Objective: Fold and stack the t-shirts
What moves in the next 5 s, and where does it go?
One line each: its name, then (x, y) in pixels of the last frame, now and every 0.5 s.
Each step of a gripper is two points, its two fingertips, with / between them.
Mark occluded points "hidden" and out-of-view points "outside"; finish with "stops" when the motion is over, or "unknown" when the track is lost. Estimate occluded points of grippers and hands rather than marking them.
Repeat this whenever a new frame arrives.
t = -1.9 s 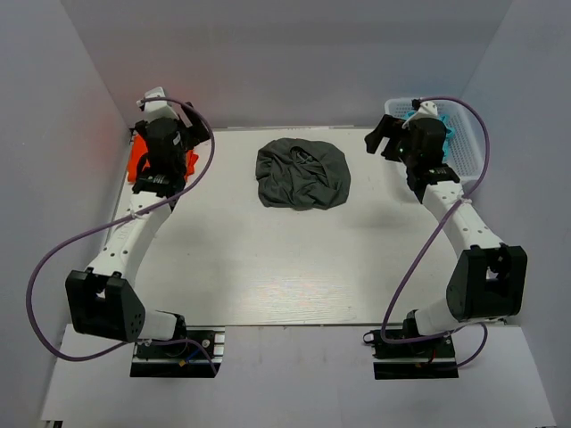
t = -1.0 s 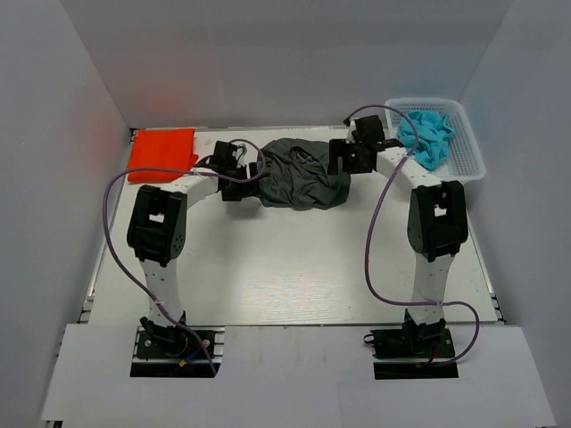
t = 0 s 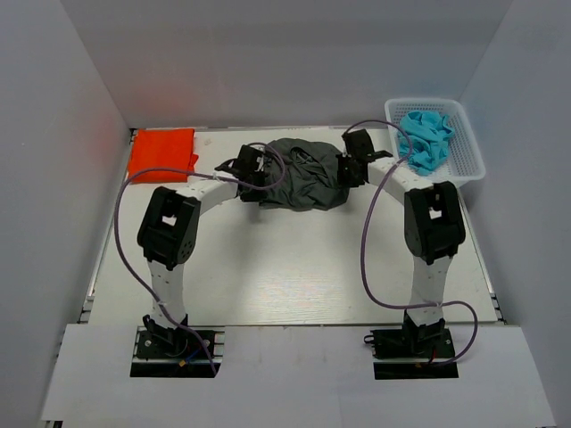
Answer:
dark grey t-shirt: (302, 175) (302, 164) (314, 140) (323, 162) (302, 204) (285, 240) (285, 240) (285, 238) (285, 220) (285, 201) (285, 198)
robot's left gripper: (261, 199)/(261, 199) (247, 167)/(247, 167) (207, 80)/(207, 80) (162, 80)/(162, 80) (197, 76)/(197, 76) (223, 164)/(247, 160) (210, 182)/(238, 174) (226, 253)/(251, 242) (221, 207)/(245, 198) (223, 186)/(249, 179) (212, 269)/(233, 258)
robot's right gripper: (341, 185)/(341, 185) (361, 144)/(361, 144) (409, 78)/(409, 78) (451, 79)/(451, 79) (385, 83)/(385, 83) (319, 161)/(339, 160) (319, 159)/(343, 156) (319, 192)/(341, 192) (336, 204)/(360, 207) (345, 184)/(370, 186) (352, 233)/(379, 235)

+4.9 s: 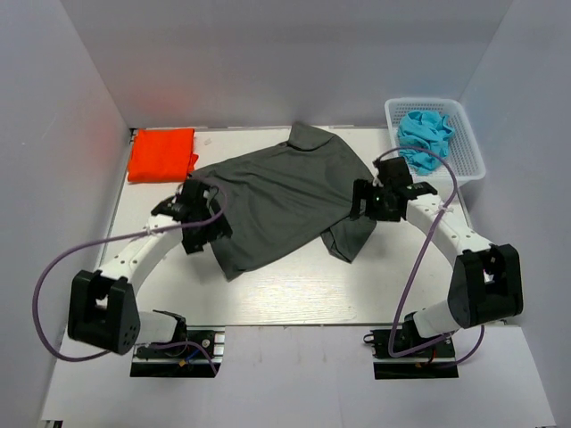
dark grey t-shirt: (285, 198) (285, 198) (285, 198) (285, 198) (290, 188) (295, 173) (307, 154) (326, 181) (312, 215) (305, 224) (303, 226)
robot's left gripper: (204, 249)/(229, 236) (228, 280)/(241, 274) (227, 279)/(227, 279) (234, 277)/(234, 277) (231, 261)/(231, 261) (208, 167)/(208, 167) (167, 93)/(167, 93) (139, 106)/(139, 106) (222, 123)/(222, 123) (208, 169)/(231, 159) (218, 162)/(244, 154)
robot's right gripper: (351, 215)/(377, 218) (351, 238)/(378, 241) (351, 244)/(378, 246) (344, 258)/(365, 260) (356, 253)/(356, 253) (411, 143)/(411, 143) (491, 59)/(491, 59) outside (410, 85)/(410, 85) (340, 139)/(364, 135) (345, 145)/(372, 144)

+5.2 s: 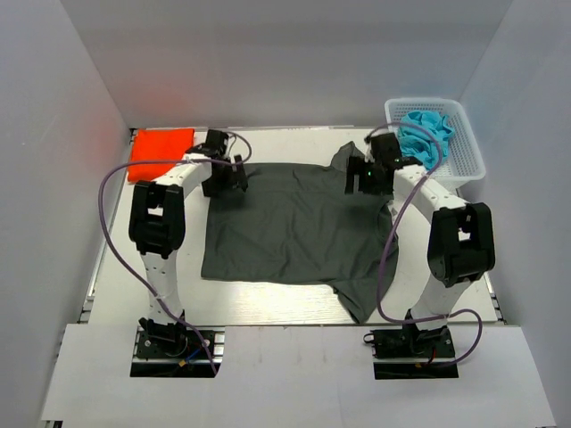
dark grey t-shirt: (303, 226) (300, 222) (299, 205) (298, 197) (298, 197) (299, 197) (303, 201) (306, 206) stops
robot's left gripper: (220, 196)/(245, 190) (220, 186)/(243, 178) (216, 169)/(239, 160) (231, 163)/(257, 156) (267, 220)/(292, 217) (272, 227)/(298, 226) (263, 241)/(289, 241) (259, 241)/(285, 242) (241, 230)/(269, 227) (198, 261)/(224, 246) (200, 275)/(223, 258)
robot's right gripper: (347, 191)/(372, 192) (343, 196)/(367, 197) (332, 164)/(355, 162) (335, 208)/(361, 202) (342, 281)/(360, 276) (351, 270)/(351, 270) (380, 273)/(383, 273) (343, 262)/(359, 259) (332, 270)/(343, 267) (337, 273)/(337, 273) (327, 273)/(349, 266)

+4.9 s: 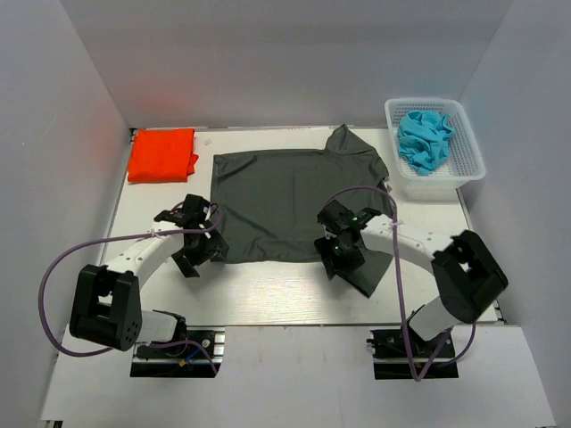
dark grey t-shirt: (305, 207) (305, 207) (305, 207) (304, 210) (303, 199) (302, 190) (302, 187) stops
robot's left gripper: (199, 274)/(223, 257) (207, 264)/(219, 252) (213, 257)/(213, 257) (211, 262)/(211, 262) (214, 229)/(214, 229) (215, 204)/(215, 204) (207, 204)/(224, 185) (209, 191)/(228, 172) (225, 206)/(246, 190) stops
robot's right gripper: (329, 277)/(347, 271) (352, 278)/(381, 282) (363, 291)/(381, 297) (359, 291)/(359, 291) (361, 226)/(361, 226) (362, 187)/(362, 187) (355, 165)/(367, 166) (351, 181)/(363, 182) (346, 191)/(355, 193) (348, 183)/(348, 183) (349, 159)/(350, 159)

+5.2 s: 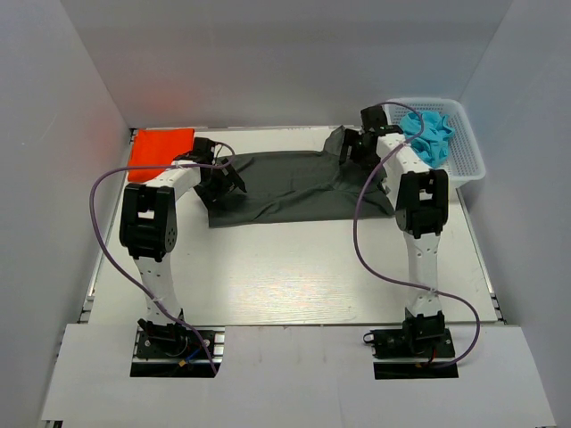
dark grey t-shirt: (302, 183) (302, 184) (300, 188) (300, 211) (296, 228) (295, 233) (295, 232) (295, 230) (295, 230) (295, 232) (294, 242)
robot's left gripper: (223, 208)/(244, 192) (223, 208)/(243, 192) (216, 211)/(236, 194) (209, 239)/(230, 222) (192, 209)/(215, 191) (194, 210)/(208, 200) (205, 204)/(206, 204) (206, 190)/(206, 190) (206, 192)/(206, 192) (204, 202)/(204, 202) (198, 221)/(198, 221)
robot's right gripper: (341, 163)/(363, 168) (340, 175)/(364, 178) (354, 199)/(374, 207) (355, 226)/(377, 234) (348, 191)/(373, 197) (346, 160)/(370, 166) (345, 162)/(368, 167) (333, 164)/(354, 166) (340, 168)/(340, 168) (362, 170)/(362, 170) (378, 208)/(378, 208)

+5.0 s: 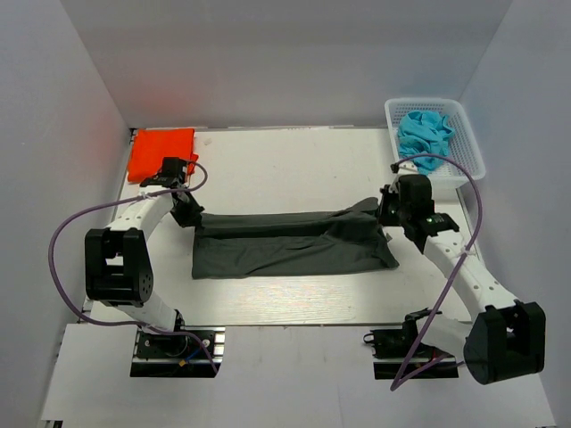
dark grey t-shirt: (294, 243) (294, 244) (294, 245) (291, 243) (281, 232) (281, 231) (281, 231) (284, 224) (298, 202) (306, 193) (306, 193)
robot's left gripper: (198, 224)/(198, 224) (184, 238)/(202, 225) (198, 213)/(222, 197) (207, 247)/(230, 232) (237, 287)/(262, 274) (263, 259)/(290, 251) (226, 211)/(258, 208) (222, 204)/(254, 202) (231, 198)/(261, 195) (241, 253)/(268, 250) (258, 257)/(276, 254)
robot's right gripper: (378, 212)/(378, 212) (360, 256)/(386, 259) (351, 224)/(375, 228) (341, 236)/(364, 242) (303, 166)/(322, 170) (288, 144)/(310, 139) (286, 182)/(310, 181) (282, 199)/(305, 202) (300, 166)/(321, 167) (313, 159)/(336, 156) (325, 263)/(347, 269)

